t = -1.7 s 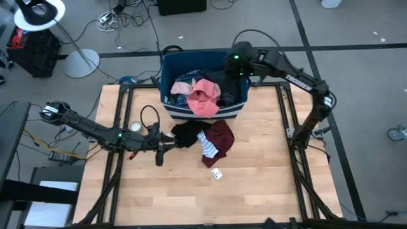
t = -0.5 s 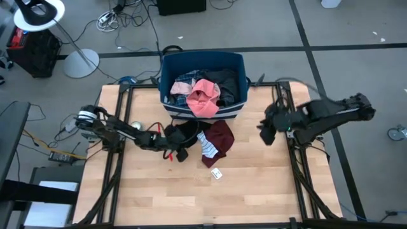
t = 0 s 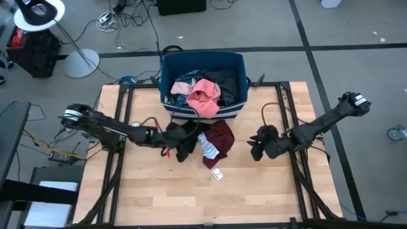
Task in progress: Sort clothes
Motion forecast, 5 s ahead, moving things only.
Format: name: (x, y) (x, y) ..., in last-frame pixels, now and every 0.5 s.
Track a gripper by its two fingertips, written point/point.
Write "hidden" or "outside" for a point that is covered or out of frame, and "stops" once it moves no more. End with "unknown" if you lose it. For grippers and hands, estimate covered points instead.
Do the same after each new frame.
black garment: (189, 135) (195, 119) (198, 102) (193, 89) stops
robot's left gripper: (191, 142)/(191, 142) (199, 117)/(199, 117) (191, 65)/(191, 65) (193, 64)/(193, 64) (203, 91)/(205, 94) (200, 89)/(204, 93) (191, 76)/(195, 82) (185, 120)/(188, 127) (180, 135)/(182, 141) stops
robot's right gripper: (247, 142)/(250, 138) (242, 146)/(244, 142) (242, 146)/(243, 142) (242, 145)/(243, 142) (241, 146)/(243, 142) (241, 146)/(243, 143) (241, 147)/(243, 143) (238, 150)/(239, 146) (228, 156)/(229, 150) (214, 158)/(216, 151) (211, 154)/(212, 149)

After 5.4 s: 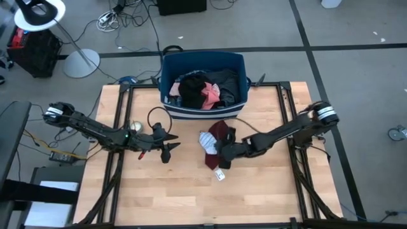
blue and white striped garment: (208, 142) (207, 122) (200, 87) (195, 86) (198, 90) stops
maroon garment with tag: (218, 144) (218, 144) (218, 144) (218, 144) (218, 144) (218, 144) (218, 144) (218, 144) (216, 144) (214, 141) (213, 137)
robot's right gripper: (214, 146)/(214, 146) (212, 120)/(212, 120) (205, 84)/(205, 84) (198, 88)/(200, 85) (200, 98)/(204, 91) (207, 89)/(212, 81) (227, 112)/(231, 104) (228, 140)/(230, 131) (217, 148)/(220, 140) (215, 147)/(215, 146) (217, 136)/(217, 136)

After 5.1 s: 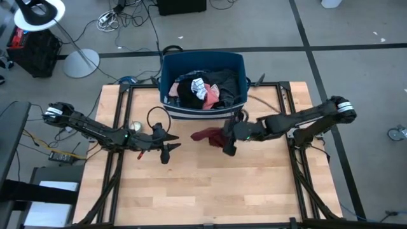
maroon garment with tag: (212, 136) (205, 95) (193, 76) (195, 77) stops
robot's left gripper: (179, 138)/(181, 144) (179, 138)/(181, 144) (179, 137)/(181, 144) (179, 137)/(181, 144) (179, 137)/(181, 144) (179, 137)/(181, 144) (179, 137)/(181, 144) (179, 137)/(180, 144) (179, 137)/(180, 144) (178, 136)/(179, 143) (169, 128)/(170, 136)
robot's right gripper: (218, 132)/(218, 132) (214, 84)/(214, 84) (201, 70)/(201, 70) (200, 88)/(200, 87) (201, 92)/(204, 89) (207, 80)/(210, 76) (222, 93)/(225, 88) (245, 117)/(247, 112) (250, 135)/(251, 130) (252, 142)/(253, 137) (252, 143)/(252, 138)

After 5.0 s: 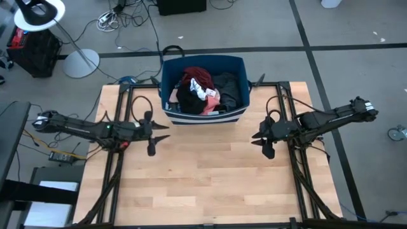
robot's left gripper: (170, 128)/(171, 136) (163, 129)/(164, 136) (160, 132)/(160, 139) stops

